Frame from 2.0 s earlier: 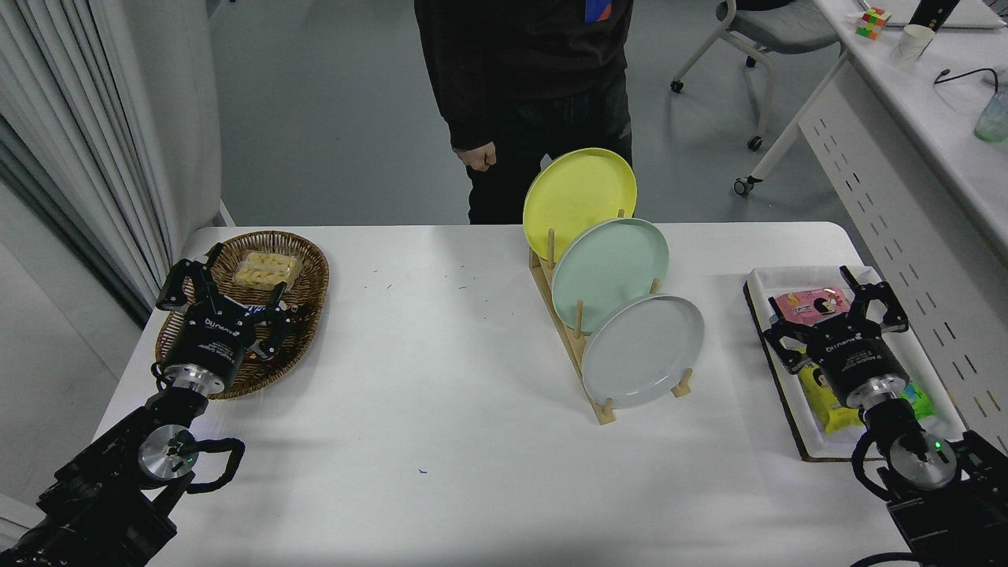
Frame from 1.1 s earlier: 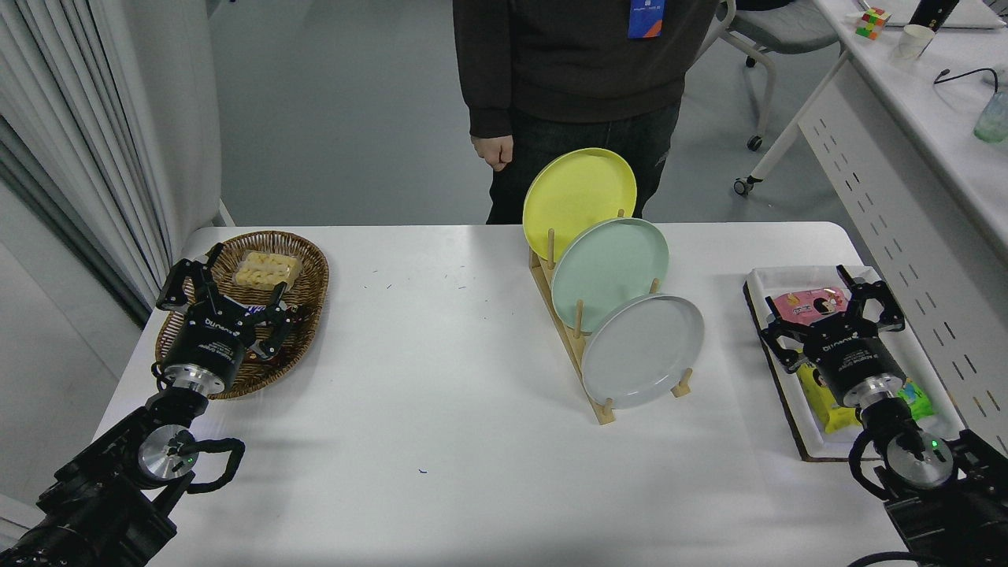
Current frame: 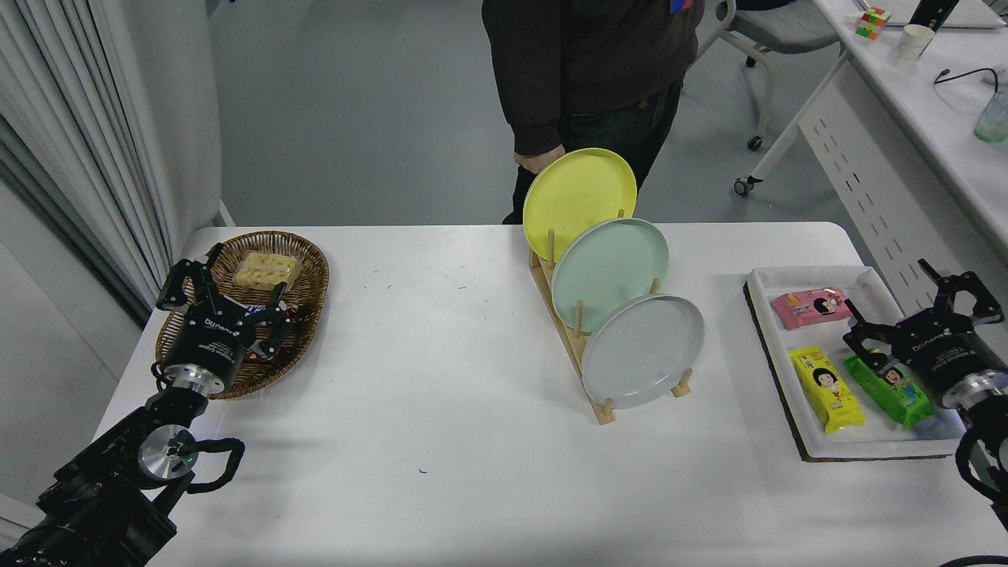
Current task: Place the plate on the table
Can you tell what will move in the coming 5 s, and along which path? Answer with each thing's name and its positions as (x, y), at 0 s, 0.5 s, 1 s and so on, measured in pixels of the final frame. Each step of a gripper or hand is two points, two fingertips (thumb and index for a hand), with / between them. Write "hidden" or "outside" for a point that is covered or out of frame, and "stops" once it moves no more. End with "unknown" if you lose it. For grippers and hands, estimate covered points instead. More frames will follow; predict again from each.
left hand: (561, 161)/(550, 173) (554, 154)/(544, 162) (525, 164)/(515, 173) (519, 169)/(510, 179) (535, 164)/(524, 173) (508, 172)/(498, 179) (492, 187)/(481, 196) (532, 168)/(521, 179) (575, 151)/(562, 162) outside outside
right hand: outside outside outside outside outside outside (603, 82)/(606, 87) outside outside (625, 156)/(634, 161) (625, 158)/(632, 162)
robot's right gripper: (927, 265)/(857, 300) (931, 267)/(863, 307) (934, 267)/(873, 316) (950, 264)/(893, 320) (939, 259)/(885, 318) (922, 265)/(874, 326) (892, 271)/(854, 335) (877, 259)/(844, 324) (874, 248)/(840, 314) (827, 245)/(801, 312) (784, 263)/(765, 330)

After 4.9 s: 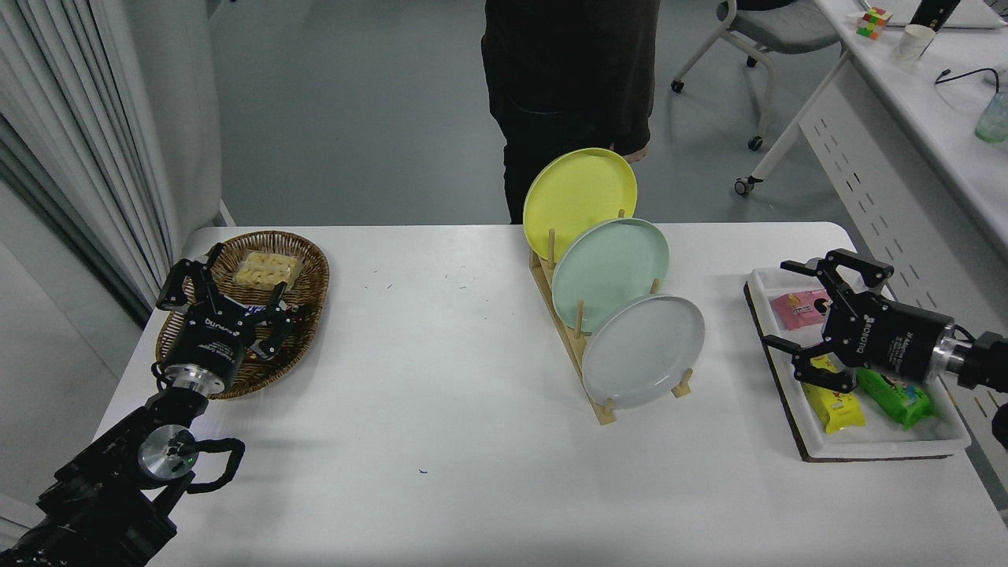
Rubik's cube: (873, 24) (873, 24) (873, 24) (873, 24) (873, 24) (873, 24) (873, 24) (873, 24) (836, 27) (671, 43) (573, 0)
left hand: outside (526, 137)/(515, 146) (487, 134)/(478, 143) (444, 155)/(436, 164) (402, 146)/(394, 155) (426, 136)/(417, 145) (468, 160)/(457, 169) (548, 120)/(538, 130) (552, 42)/(538, 55) (638, 38)/(625, 66) (562, 5)/(570, 14)
right hand: (625, 158)/(632, 162) outside outside outside outside (734, 32)/(745, 49) outside (724, 19)/(731, 23) (828, 19)/(839, 16) (670, 23)/(686, 46) (585, 5)/(580, 13)
robot's right gripper: (788, 259)/(768, 326) (768, 258)/(748, 325) (729, 249)/(715, 319) (708, 265)/(697, 334) (704, 271)/(697, 340) (684, 259)/(676, 328) (687, 243)/(678, 308) (676, 251)/(672, 310) (661, 266)/(660, 315) (657, 262)/(657, 306) (659, 268)/(658, 302)

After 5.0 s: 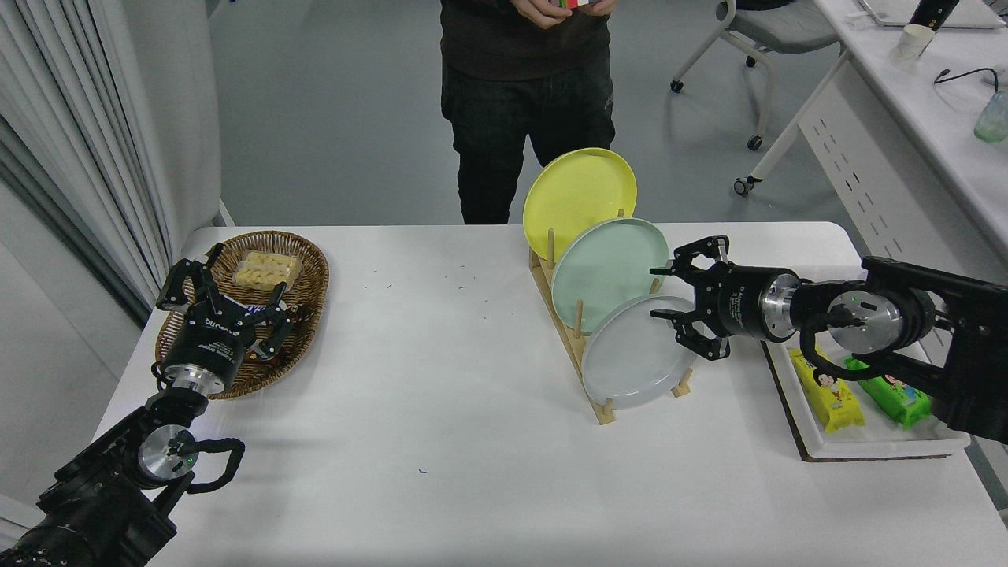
Rubik's cube: (573, 0) (576, 4) (588, 6) (594, 4) (595, 2) (594, 2) (595, 3) (600, 3) (600, 13) stops
left hand: (562, 5)/(570, 14) (558, 5)/(566, 14) (566, 5)/(573, 12) (575, 5)/(584, 15) (573, 4)/(585, 16) (573, 3)/(586, 20) (575, 3)/(586, 17) (580, 3)/(592, 17) (582, 6)/(589, 22) (588, 9)/(588, 28) (573, 9)/(586, 32)
right hand: (584, 5)/(580, 13) (594, 6)/(582, 22) (608, 6)/(598, 24) (614, 5)/(603, 22) (615, 4)/(601, 21) (616, 3)/(599, 19) (617, 5)/(603, 22) (621, 5)/(607, 24) (622, 5)/(614, 22) (622, 5)/(614, 25) (623, 8)/(611, 34)

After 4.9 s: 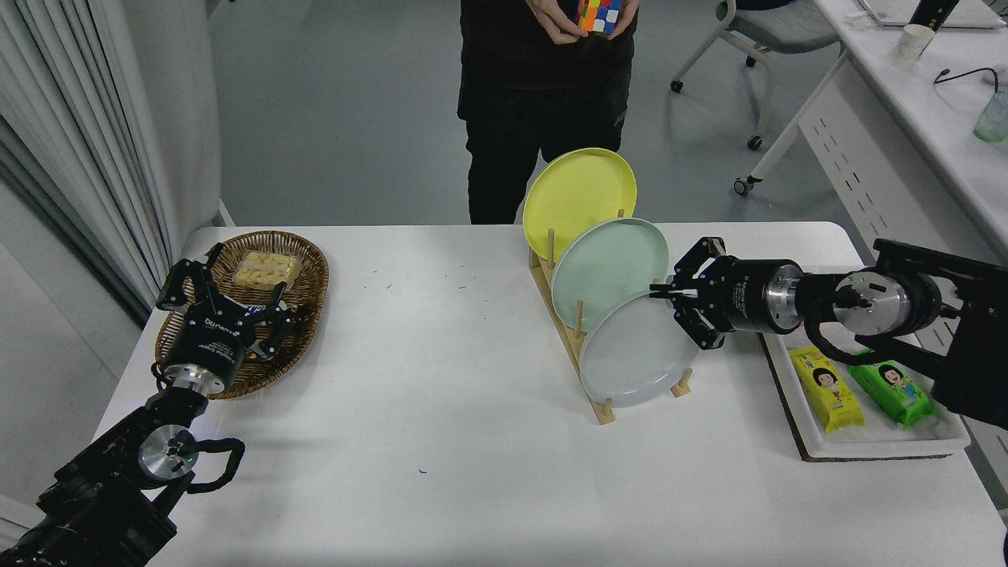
grey plate: (639, 348) (639, 345) (638, 341) (639, 325) (641, 286) (644, 238) (639, 191) (601, 221) (576, 260) (563, 285) (554, 289)
robot's right gripper: (658, 283)/(658, 286) (657, 281)/(657, 283) (653, 272)/(653, 272) (656, 252)/(656, 252) (662, 214)/(662, 214) (670, 150)/(670, 150) (668, 96)/(668, 96) (620, 132)/(620, 132) (581, 171)/(581, 171) (569, 195)/(569, 195) (558, 205)/(558, 205)

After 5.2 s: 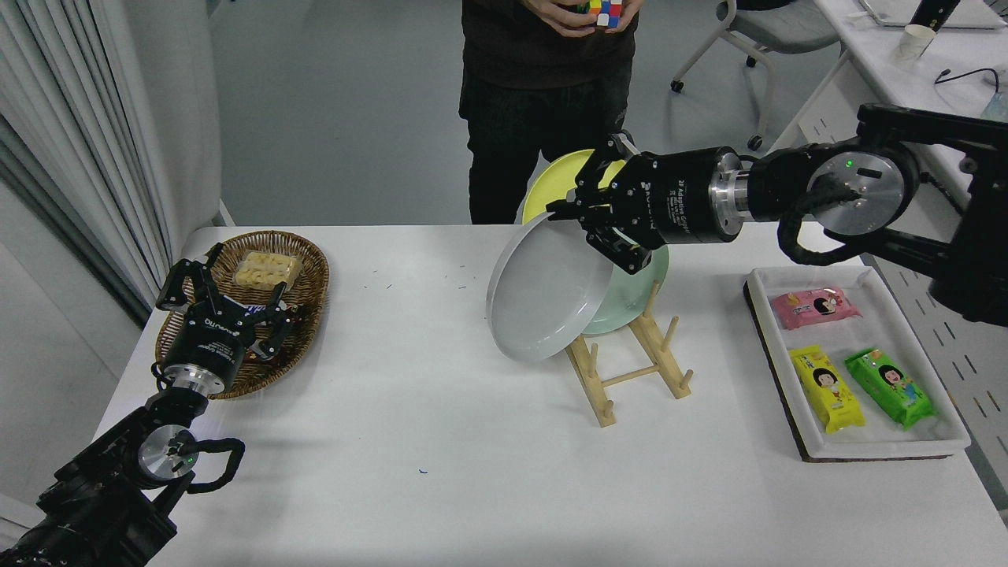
grey plate: (550, 287) (531, 290) (540, 333) (550, 350) (552, 361) (533, 371) (503, 376) (488, 397) (480, 417) (505, 431) (529, 421)
left hand: (586, 2)/(597, 19) (583, 3)/(597, 13) (594, 6)/(604, 15) (588, 4)/(600, 19) (576, 8)/(590, 30) (575, 9)/(591, 33) (579, 7)/(590, 34) (592, 4)/(590, 38) (580, 8)/(595, 30) (595, 3)/(600, 17) (575, 9)/(591, 30)
robot's right gripper: (554, 200)/(554, 200) (541, 202)/(541, 202) (543, 246)/(543, 246) (553, 260)/(553, 260) (554, 266)/(554, 266) (536, 285)/(536, 285) (516, 288)/(516, 288) (504, 318)/(504, 318) (499, 339)/(499, 339) (523, 356)/(523, 356) (552, 351)/(552, 351)

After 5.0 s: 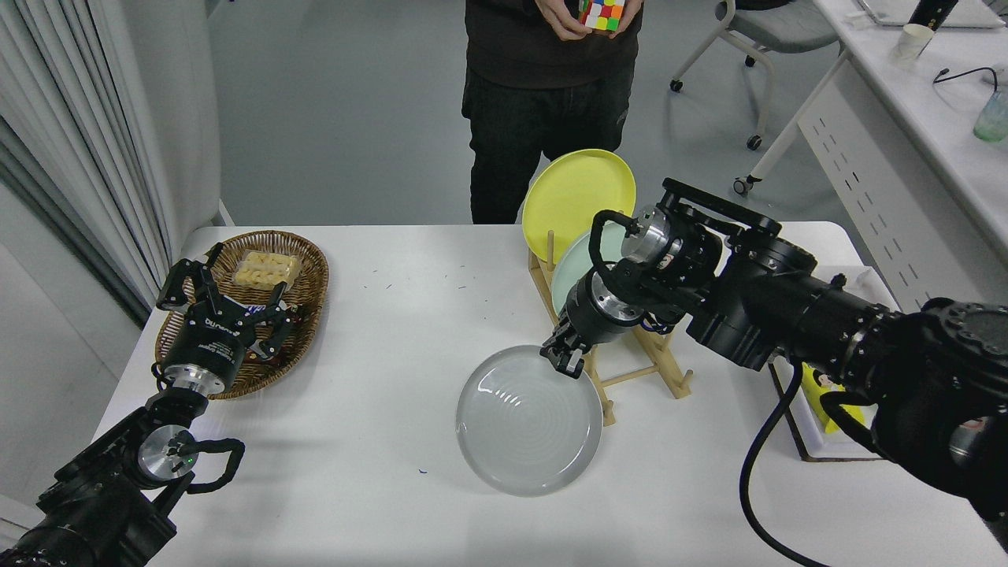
grey plate: (529, 421) (529, 417) (521, 421) (515, 436) (520, 447) (518, 449) (517, 451) (520, 461) stops
Rubik's cube: (602, 11) (608, 12) (606, 11) (602, 10) (600, 14) (605, 19) (562, 18) (514, 14) (469, 22) (478, 25) (480, 26)
left hand: (575, 9)/(591, 30) (581, 5)/(596, 22) (579, 7)/(594, 29) (576, 9)/(591, 33) (576, 8)/(594, 32) (600, 8)/(602, 28) (540, 18)/(558, 40) (490, 14)/(509, 36) (447, 15)/(458, 35) (465, 11)/(472, 30) (465, 5)/(467, 40)
right hand: (627, 5)/(614, 33) (633, 6)/(619, 30) (632, 6)/(620, 28) (628, 5)/(617, 27) (625, 5)/(619, 20) (625, 8)/(616, 36) (588, 7)/(581, 34) (541, 8)/(531, 31) (495, 9)/(486, 28) (488, 8)/(493, 37) (491, 4)/(499, 38)
robot's right gripper: (553, 351)/(553, 351) (552, 349)/(552, 349) (539, 348)/(539, 348) (531, 365)/(531, 365) (533, 375)/(533, 375) (532, 377)/(532, 377) (531, 374)/(530, 380) (535, 358)/(530, 394) (540, 342)/(531, 400) (535, 324)/(531, 385) (507, 313)/(511, 378)

